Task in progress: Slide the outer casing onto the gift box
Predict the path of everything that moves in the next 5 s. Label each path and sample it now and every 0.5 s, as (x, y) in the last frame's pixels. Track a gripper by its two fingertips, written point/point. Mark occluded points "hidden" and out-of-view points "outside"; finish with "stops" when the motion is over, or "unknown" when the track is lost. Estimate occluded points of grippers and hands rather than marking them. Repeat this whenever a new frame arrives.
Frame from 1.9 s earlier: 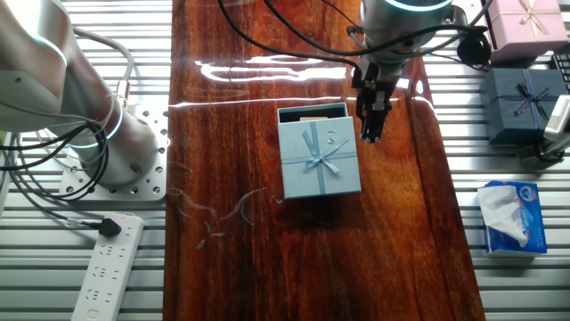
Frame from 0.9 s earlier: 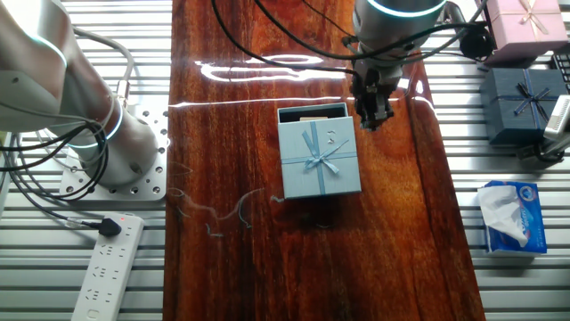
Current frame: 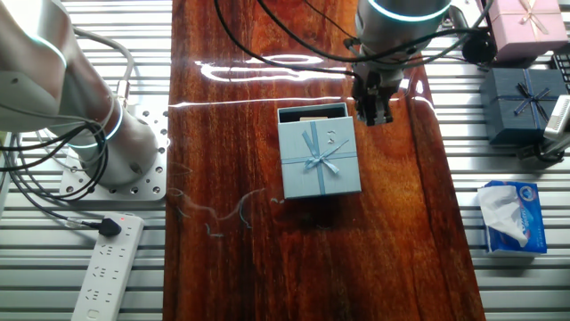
gripper: (363, 117)/(363, 117) (353, 140)/(353, 140) (335, 184)/(335, 184) (339, 195)/(339, 195) (337, 194)/(337, 194) (339, 194)/(339, 194) (338, 193)/(338, 193) (337, 193)/(337, 193) (337, 194)/(337, 194) (337, 195)/(337, 195) (337, 209)/(337, 209)

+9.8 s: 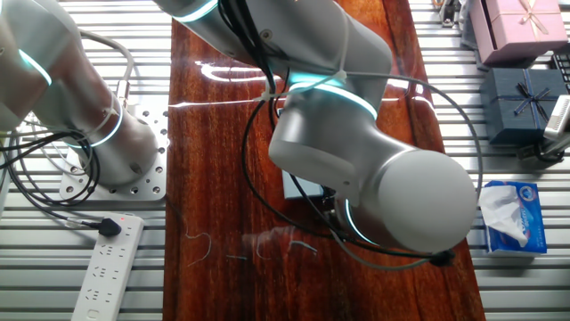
light blue box casing with bow: (319, 159) (319, 159) (319, 159) (319, 159) (318, 155) (318, 151) (318, 148) (317, 144) stops
gripper: (328, 211)/(328, 211) (329, 211)/(329, 211) (325, 210)/(325, 210) (322, 209)/(322, 209) (320, 201)/(320, 201) (320, 196)/(320, 196) (319, 189)/(319, 189) (317, 185)/(317, 185) (316, 182)/(316, 182) (315, 181)/(315, 181) (318, 185)/(318, 185)

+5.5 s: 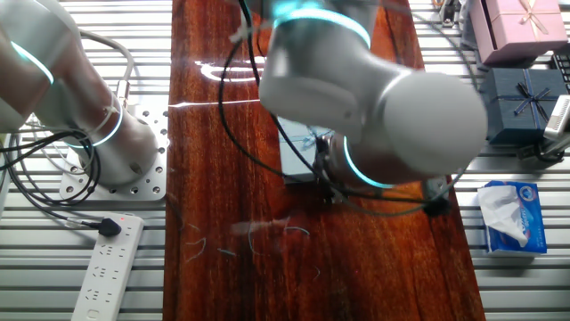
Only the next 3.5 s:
gripper: (318, 175)/(318, 175) (322, 149)/(322, 149) (323, 123)/(323, 123) (320, 113)/(320, 113) (321, 112)/(321, 112) (320, 113)/(320, 113) stops

